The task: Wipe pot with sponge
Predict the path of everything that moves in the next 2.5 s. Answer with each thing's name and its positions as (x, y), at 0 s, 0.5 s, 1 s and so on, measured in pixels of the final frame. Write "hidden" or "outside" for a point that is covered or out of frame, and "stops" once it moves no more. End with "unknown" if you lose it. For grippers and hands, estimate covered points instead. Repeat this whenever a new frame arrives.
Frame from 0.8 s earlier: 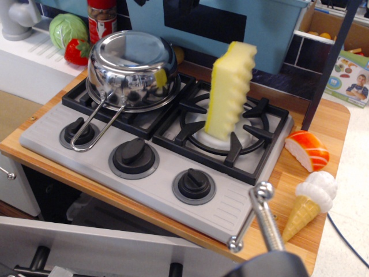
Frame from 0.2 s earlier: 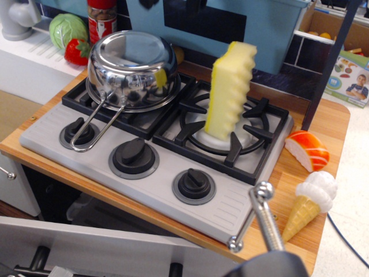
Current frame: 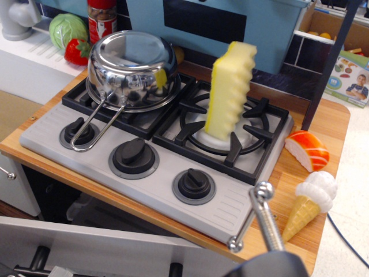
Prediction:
yellow sponge: (229, 91) (229, 91) (229, 91) (223, 84) (193, 53) (162, 22)

